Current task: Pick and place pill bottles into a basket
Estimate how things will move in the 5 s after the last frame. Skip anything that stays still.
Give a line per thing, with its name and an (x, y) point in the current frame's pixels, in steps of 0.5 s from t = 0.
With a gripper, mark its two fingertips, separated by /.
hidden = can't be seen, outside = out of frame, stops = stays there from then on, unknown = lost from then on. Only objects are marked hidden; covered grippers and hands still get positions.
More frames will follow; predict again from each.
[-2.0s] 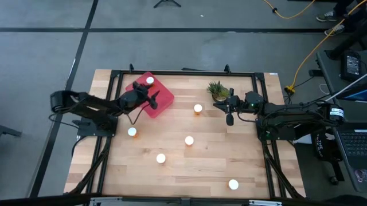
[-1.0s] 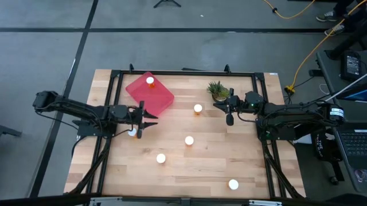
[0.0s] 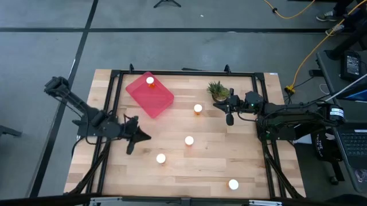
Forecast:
robot's left gripper: (151, 138)/(151, 138) (150, 153)/(150, 153) (152, 163)/(152, 165) (152, 160)/(152, 169) (152, 158)/(152, 168) (152, 155)/(153, 165) (158, 154)/(159, 164) (162, 154)/(164, 164) stops
robot's right gripper: (213, 105)/(213, 104) (213, 111)/(213, 111) (212, 116)/(212, 115) (212, 119)/(212, 118) (212, 120)/(212, 119) (212, 120)/(212, 120) stops

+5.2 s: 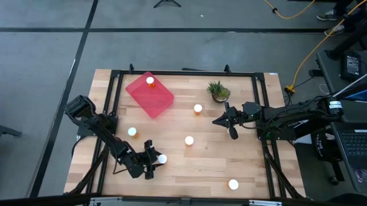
orange pill bottle with white cap: (163, 160) (161, 149) (161, 135) (161, 117) (160, 105) (159, 96) (157, 90) (155, 89) stops
robot's left gripper: (164, 155)/(164, 163) (162, 146)/(163, 155) (160, 130)/(163, 138) (160, 111)/(164, 118) (158, 100)/(163, 106) (156, 91)/(161, 97) (154, 85)/(159, 90) stops

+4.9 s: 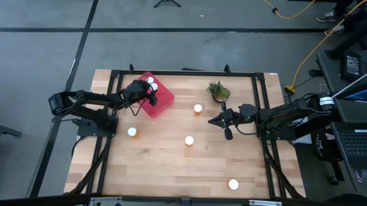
robot's left gripper: (153, 86)/(157, 90) (154, 88)/(158, 92) (154, 88)/(159, 92) (154, 87)/(159, 92) (153, 86)/(159, 91) (155, 85)/(161, 90) (155, 85)/(161, 91) (154, 87)/(159, 92) (152, 82)/(157, 88) (156, 84)/(160, 91) (164, 103)/(164, 110)

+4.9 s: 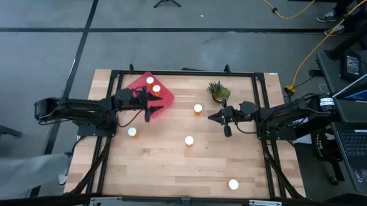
robot's left gripper: (163, 99)/(164, 107) (164, 110)/(165, 115) (164, 121)/(164, 121) (163, 122)/(163, 122) (163, 122)/(163, 122) (163, 119)/(163, 123) (163, 116)/(163, 122) stops
robot's right gripper: (208, 118)/(208, 118) (205, 116)/(205, 115) (204, 116)/(204, 116) (207, 121)/(207, 116) (205, 123)/(206, 114) (201, 120)/(204, 110) (198, 119)/(201, 110) (197, 119)/(201, 110) (196, 118)/(200, 109) stops

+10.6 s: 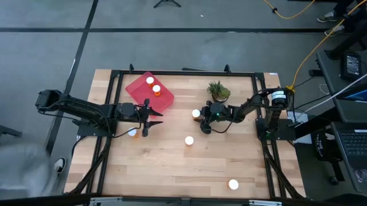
orange pill bottle with white cap: (196, 115) (192, 114) (188, 112) (185, 111) stops
robot's left gripper: (163, 116)/(163, 122) (163, 116)/(163, 122) (163, 112)/(163, 120) (163, 107)/(165, 117) (168, 107)/(170, 117) (179, 107)/(181, 117) (181, 107)/(183, 118) (185, 108)/(187, 118) stops
robot's right gripper: (195, 120)/(196, 115) (194, 118)/(195, 113) (188, 118)/(188, 112) (184, 117)/(184, 110) (183, 118)/(183, 111) stops

